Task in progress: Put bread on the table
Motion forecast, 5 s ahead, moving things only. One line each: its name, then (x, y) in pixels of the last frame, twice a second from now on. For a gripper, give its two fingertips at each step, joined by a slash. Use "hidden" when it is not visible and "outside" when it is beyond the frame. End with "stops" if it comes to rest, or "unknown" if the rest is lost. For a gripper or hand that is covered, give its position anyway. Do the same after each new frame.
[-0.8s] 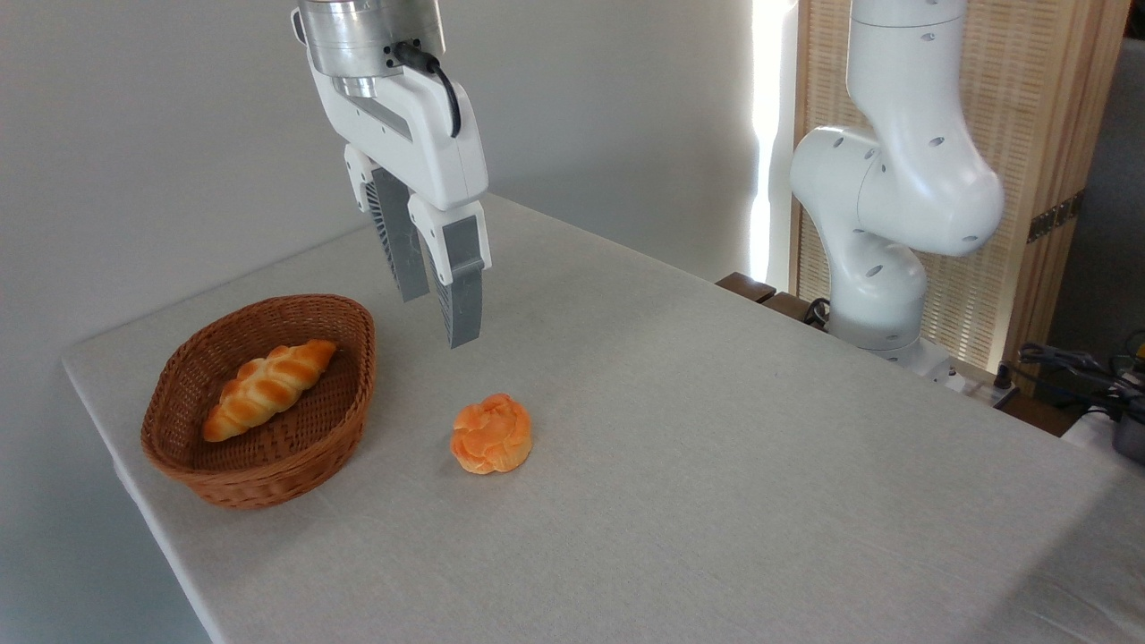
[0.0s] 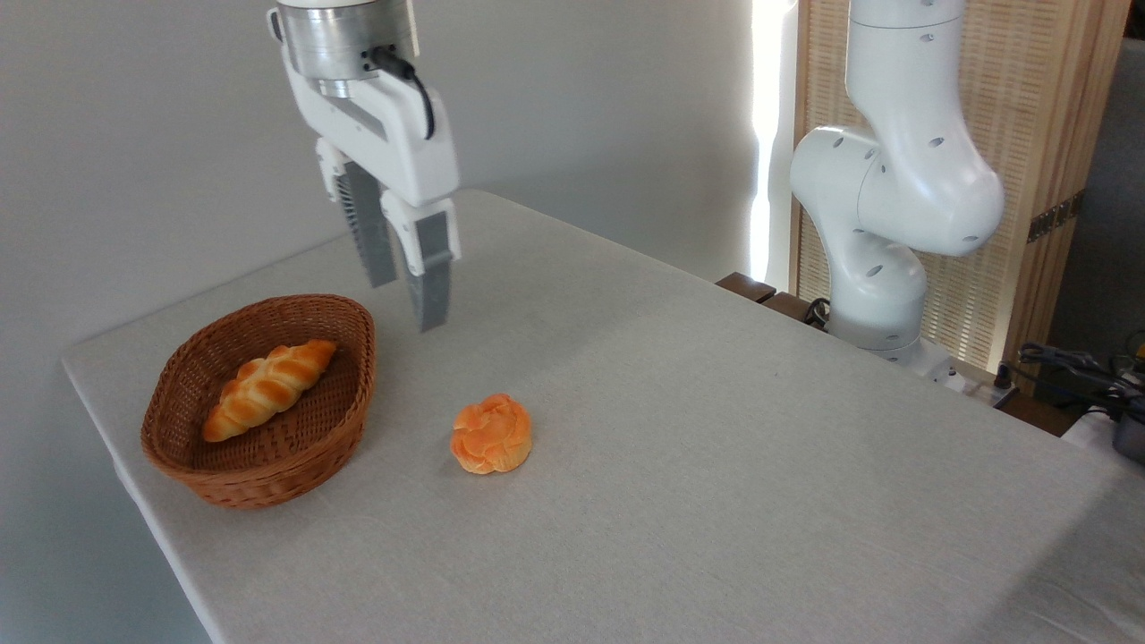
long golden croissant bread: (267, 388) (267, 388) (267, 388) (265, 388) (257, 388) (254, 390) (251, 391) (258, 386) (307, 355) (362, 340) (427, 350)
robot gripper: (381, 283)/(431, 327) (300, 307)/(351, 349) (243, 333)/(291, 372) (274, 353)/(309, 392) (259, 351)/(297, 391) (257, 355)/(291, 390) (254, 358)/(284, 388) (262, 356)/(288, 380) (313, 327)/(335, 347) (364, 314)/(382, 331) (415, 325)/(428, 340)

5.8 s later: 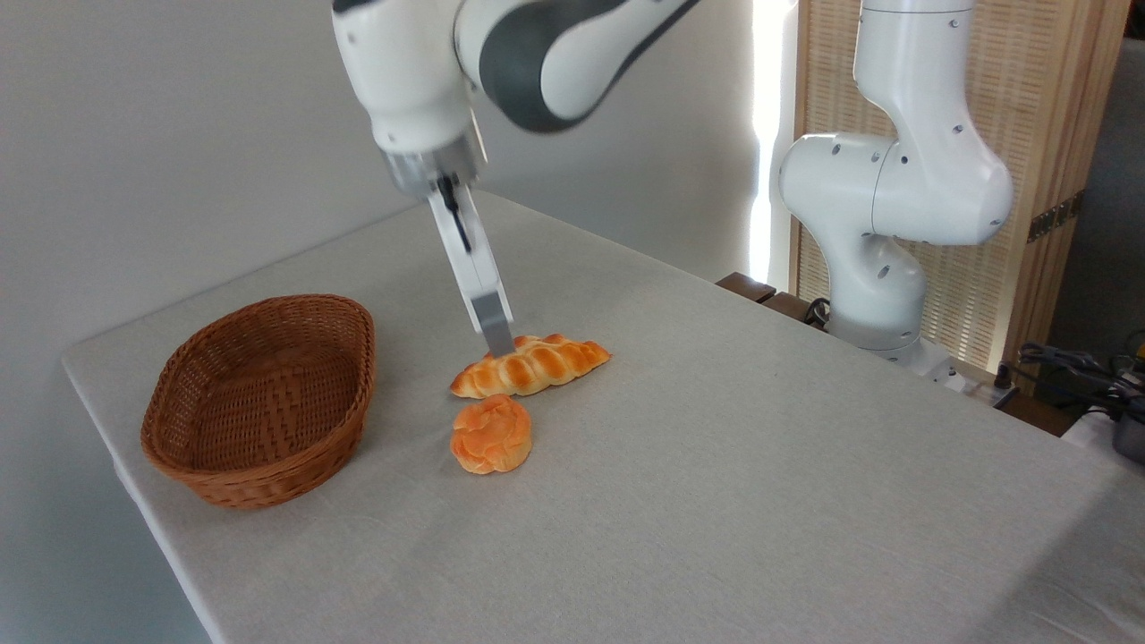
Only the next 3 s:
robot gripper: (497, 342)/(503, 354) (451, 311)/(477, 342) (414, 288)/(459, 334) (420, 294)/(471, 340) stops

